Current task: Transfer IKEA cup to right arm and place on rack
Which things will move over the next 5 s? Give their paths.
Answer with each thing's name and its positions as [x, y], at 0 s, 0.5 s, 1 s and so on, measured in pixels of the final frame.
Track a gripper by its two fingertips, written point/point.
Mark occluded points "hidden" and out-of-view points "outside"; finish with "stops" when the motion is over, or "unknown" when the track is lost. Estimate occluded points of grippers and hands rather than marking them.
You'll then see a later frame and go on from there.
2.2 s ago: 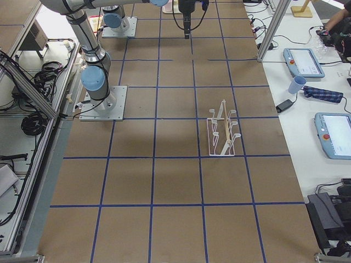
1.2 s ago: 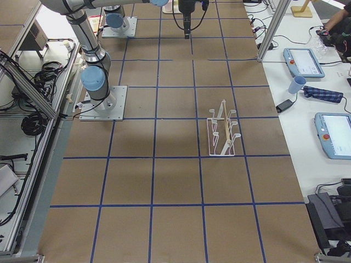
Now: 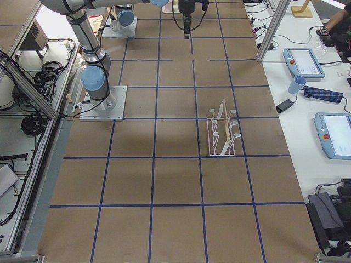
robot's left gripper: outside outside outside outside/[188, 1] [191, 0]/[186, 4] [190, 2]/[187, 4] [189, 3]/[188, 3] outside outside outside [194, 1]/[194, 1]
robot's right gripper: [187, 28]/[187, 39] [187, 28]/[187, 39] [187, 28]/[187, 39] [187, 28]/[187, 39] [187, 28]/[187, 39] [187, 28]/[187, 39] [187, 28]/[187, 39] [187, 28]/[187, 39] [186, 30]/[186, 41] [185, 33]/[186, 45] [185, 36]/[185, 51]

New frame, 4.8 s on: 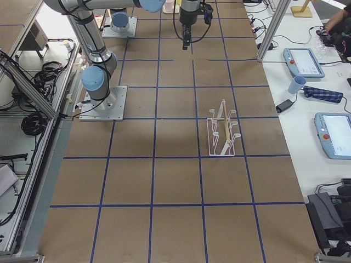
robot's left gripper: outside [195, 3]/[195, 3] [193, 5]/[193, 5] [191, 12]/[191, 11] [190, 16]/[190, 15] [190, 16]/[189, 15] [190, 16]/[190, 15] [190, 16]/[190, 16] [190, 17]/[190, 16] [190, 17]/[190, 16] [190, 20]/[189, 11]
robot's right gripper: [184, 36]/[185, 49] [185, 36]/[183, 53] [184, 37]/[177, 56] [185, 29]/[176, 48] [187, 18]/[177, 37] [189, 8]/[180, 27] [191, 3]/[182, 21] [192, 1]/[184, 20] [193, 3]/[185, 20] [192, 4]/[186, 18] [191, 5]/[186, 18]

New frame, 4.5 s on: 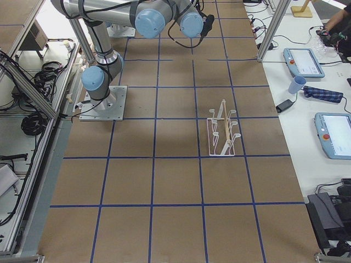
light blue cup: hidden hidden hidden hidden hidden [199, 73] [204, 88] [211, 106] [212, 106] [214, 107] [213, 110]
robot's left gripper: [190, 17]/[190, 16] [190, 20]/[189, 11] [191, 19]/[189, 4] [194, 20]/[192, 5] [195, 20]/[193, 7] [193, 18]/[192, 9] [194, 10]/[193, 7] outside/[192, 1] outside outside outside
robot's right gripper: [192, 4]/[186, 18] [191, 5]/[186, 18] [192, 7]/[187, 19] [193, 16]/[188, 29] [196, 37]/[194, 51] [201, 59]/[201, 71] [209, 80]/[211, 91] [213, 97]/[215, 108] [215, 96]/[217, 106] [216, 97]/[218, 107] [215, 100]/[218, 110]

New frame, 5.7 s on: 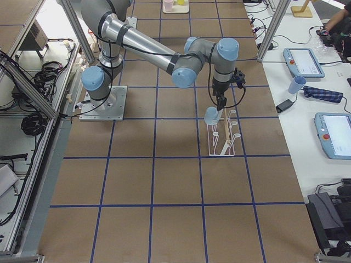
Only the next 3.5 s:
robot's right gripper: [215, 96]/[219, 110] [208, 78]/[212, 93] [196, 58]/[199, 73] [190, 51]/[192, 66] [193, 37]/[194, 50] [193, 25]/[194, 37] [192, 23]/[192, 33] [193, 22]/[194, 32]

